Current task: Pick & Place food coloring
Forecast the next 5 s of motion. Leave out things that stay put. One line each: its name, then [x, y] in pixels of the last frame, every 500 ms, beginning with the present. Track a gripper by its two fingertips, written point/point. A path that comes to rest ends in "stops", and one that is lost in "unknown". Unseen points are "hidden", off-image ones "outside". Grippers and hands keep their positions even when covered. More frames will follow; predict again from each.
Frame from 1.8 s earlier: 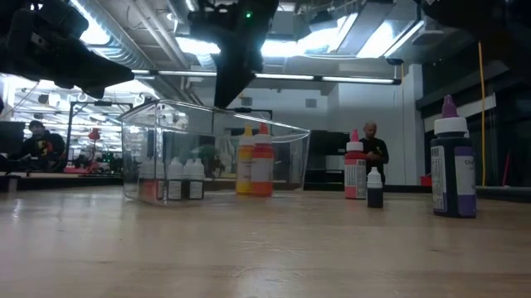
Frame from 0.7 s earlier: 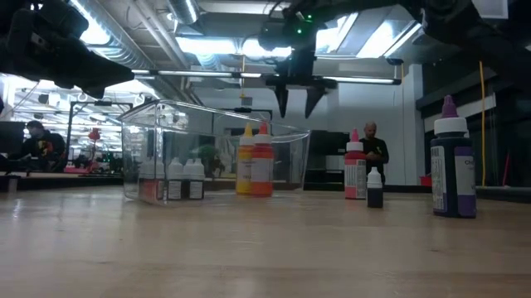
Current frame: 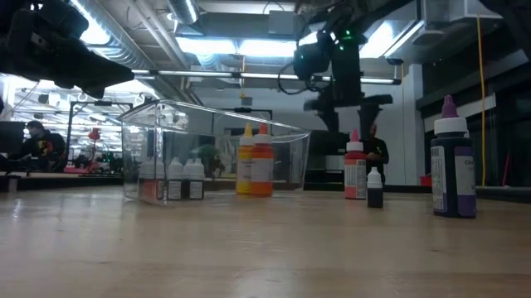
small dark dropper bottle with white cap: hidden hidden hidden hidden hidden hidden [309, 105] [276, 80] [239, 73] [220, 95] [210, 142]
robot's right gripper: [335, 144]/[362, 142] [350, 169]/[379, 167] [352, 184]/[382, 184] [356, 185]/[377, 185] [362, 185]/[371, 185] [349, 168]/[355, 168] [315, 116]/[319, 117] [277, 75]/[280, 77] [236, 67]/[240, 70] [218, 86]/[220, 89] [208, 127]/[208, 127]

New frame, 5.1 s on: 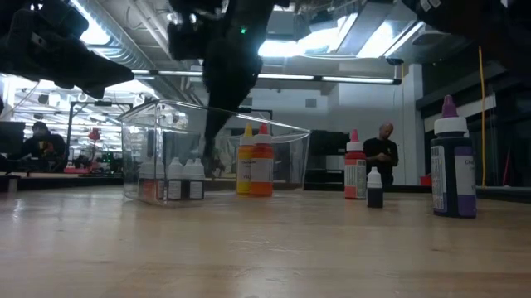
small dark dropper bottle with white cap: [208, 151] [211, 160] [213, 169] [213, 175] stops
robot's right gripper: [208, 138]/[209, 138] [209, 158]/[208, 157] [212, 171]/[211, 170] [211, 172]/[209, 171] [211, 172]/[210, 171] [211, 172]/[210, 171] [210, 172]/[208, 171] [215, 163]/[212, 162] [233, 108]/[238, 108] [278, 73]/[298, 81] [314, 85]/[337, 91]

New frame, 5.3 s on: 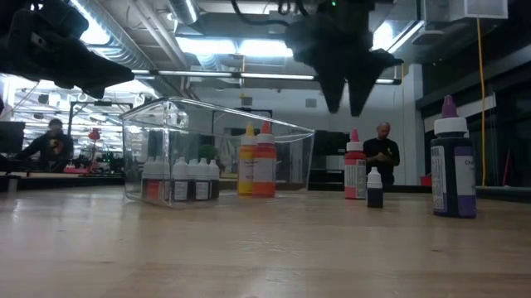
small dark dropper bottle with white cap: [374, 189] [374, 189] [374, 189] [372, 189] [370, 185] [359, 147] [318, 79] [287, 99] [257, 120] [231, 139] [227, 156]
robot's right gripper: [331, 114]/[354, 117] [349, 156]/[370, 156] [353, 187]/[374, 185] [356, 187]/[372, 186] [362, 187]/[369, 186] [359, 148]/[363, 148] [313, 60]/[317, 64] [273, 69]/[276, 72] [245, 99]/[248, 102] [231, 132]/[233, 134] [225, 149]/[227, 150]

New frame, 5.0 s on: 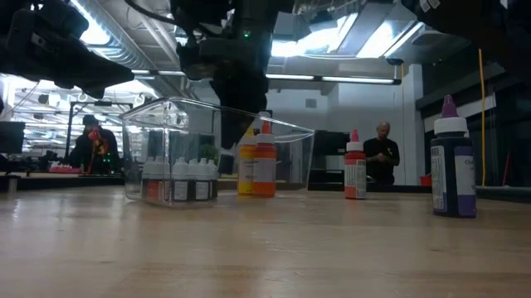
small dark dropper bottle with white cap: [227, 156] [229, 165] [235, 171] [236, 175] [236, 180] stops
robot's right gripper: [225, 149]/[227, 150] [226, 159]/[228, 160] [232, 166]/[233, 166] [233, 168]/[234, 168] [233, 165]/[235, 166] [235, 128]/[237, 129] [260, 67]/[257, 80] [402, 7]/[345, 45] outside/[430, 56] [501, 34]/[399, 64] [402, 57]/[344, 70]

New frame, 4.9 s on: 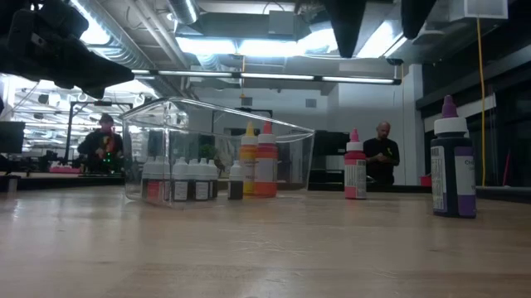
robot's right gripper: [407, 50]/[348, 65] [407, 93]/[356, 98] [417, 82]/[349, 96] [462, 155]/[384, 159] [525, 168]/[424, 170] outside/[480, 185] outside/[494, 186] outside/[491, 216] outside/[508, 216] outside outside

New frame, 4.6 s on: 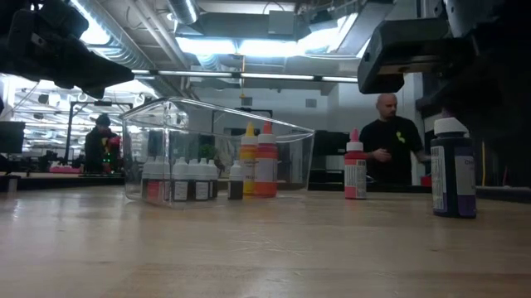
small dropper bottle with pink label: hidden hidden [406, 41] [292, 36] [231, 57] [223, 103] [217, 118] [216, 124] [215, 127] [215, 134] [218, 144]
robot's right gripper: outside outside/[512, 191] [416, 58]/[396, 61] [291, 23]/[283, 27] [237, 50]/[236, 53] [227, 97]/[226, 99] [220, 111]/[219, 113] [219, 120]/[217, 122] [219, 121]/[218, 123] [218, 129]/[217, 131] [219, 136]/[218, 138]

